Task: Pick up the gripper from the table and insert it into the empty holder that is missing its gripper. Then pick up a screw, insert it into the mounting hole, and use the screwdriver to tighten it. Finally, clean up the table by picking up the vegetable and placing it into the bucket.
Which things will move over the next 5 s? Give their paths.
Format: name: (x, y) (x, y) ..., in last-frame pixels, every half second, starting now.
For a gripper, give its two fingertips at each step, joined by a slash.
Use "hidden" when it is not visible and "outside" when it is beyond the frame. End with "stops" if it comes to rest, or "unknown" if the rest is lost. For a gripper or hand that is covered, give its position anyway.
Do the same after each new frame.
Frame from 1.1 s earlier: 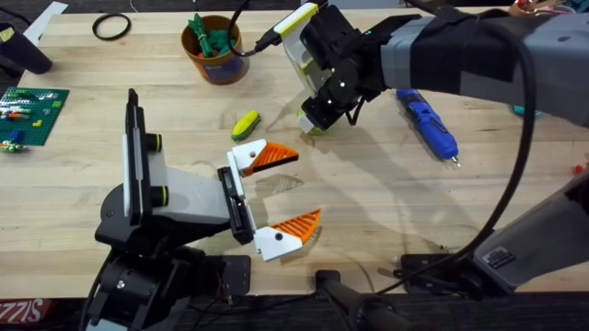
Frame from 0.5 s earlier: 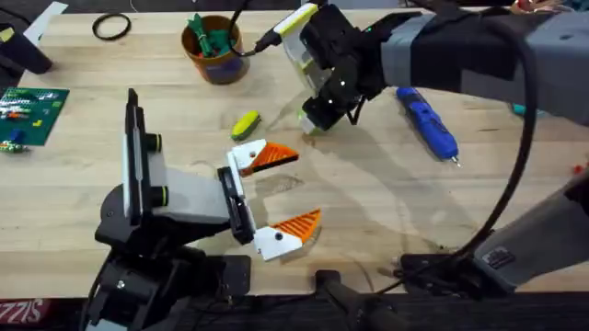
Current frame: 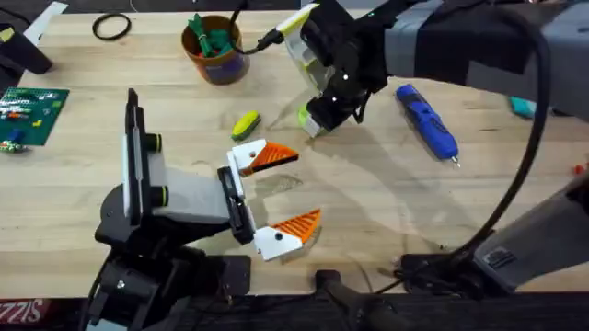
robot's right gripper: (317, 128)/(326, 121) (317, 129)/(326, 122) (322, 127)/(322, 127) (322, 119)/(322, 119) (312, 65)/(312, 65) (250, 135)/(250, 135) (250, 147)/(250, 147) stops

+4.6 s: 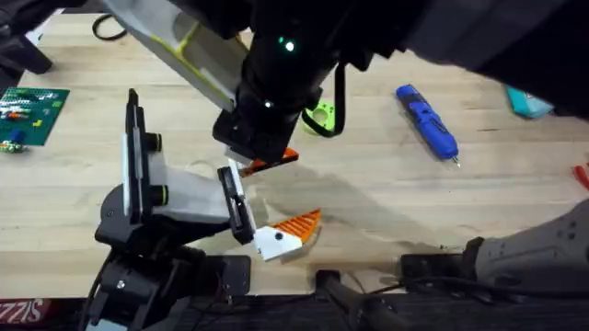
robot's right gripper: (244, 145)/(244, 145) (248, 145)/(248, 145) (249, 145)/(249, 145) (250, 150)/(250, 150) (252, 151)/(252, 151) (245, 149)/(245, 149) (250, 155)/(250, 155) (252, 156)/(252, 156) (256, 158)/(256, 158) (254, 168)/(260, 157) (245, 180)/(271, 130)

